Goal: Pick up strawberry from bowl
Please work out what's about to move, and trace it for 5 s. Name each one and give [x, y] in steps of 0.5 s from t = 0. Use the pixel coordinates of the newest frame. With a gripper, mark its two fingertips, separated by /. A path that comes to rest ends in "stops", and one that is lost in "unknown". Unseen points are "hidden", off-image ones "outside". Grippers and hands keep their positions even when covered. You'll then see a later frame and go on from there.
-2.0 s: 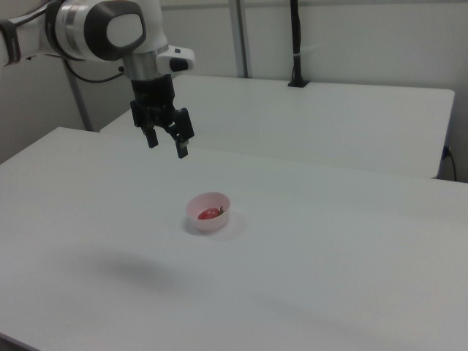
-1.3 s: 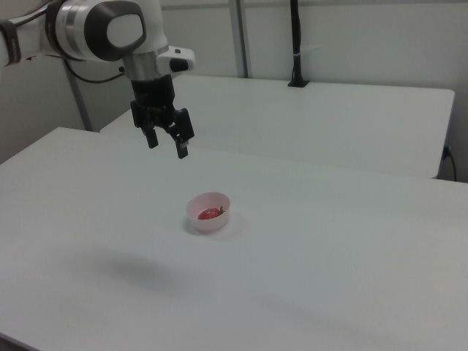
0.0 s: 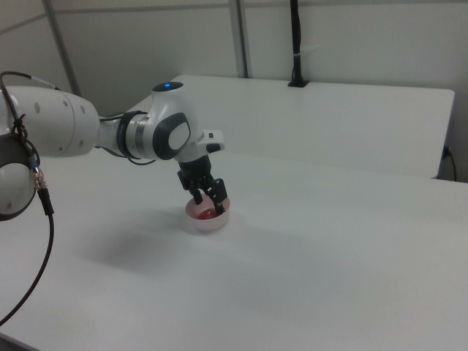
red strawberry: [210, 215] [207, 215] [206, 216] [208, 216] [210, 216] [210, 216] [207, 216] [204, 216] [201, 216] [199, 216] [196, 216]
gripper: [220, 211]/[201, 204] [221, 216]/[205, 212] [218, 217]/[210, 215] [217, 214]/[212, 212] [216, 203]/[212, 201] [221, 214]/[198, 208] [219, 221]/[195, 215] [220, 203]/[196, 198] [213, 207]/[189, 202] [211, 217]/[190, 213] [208, 221]/[196, 218]

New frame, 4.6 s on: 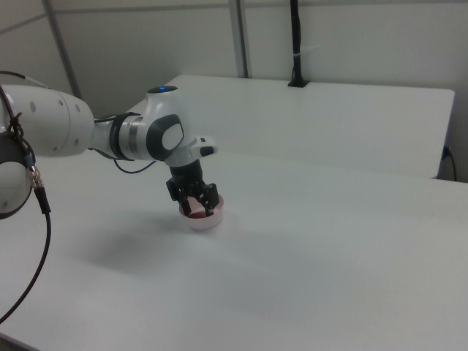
red strawberry: [198, 216] [195, 216] [193, 215] [190, 214] [190, 214] [190, 214] [192, 214] [193, 214] [210, 213] [226, 219] [237, 241]
gripper: [211, 219]/[190, 214] [207, 220]/[197, 218] [208, 214]/[199, 213] [206, 194]/[199, 192] [211, 206]/[186, 203] [206, 215]/[182, 215] [204, 222]/[187, 223] [203, 221]/[190, 222] [202, 192]/[190, 192] [245, 246]/[233, 243] [271, 279]/[243, 270]

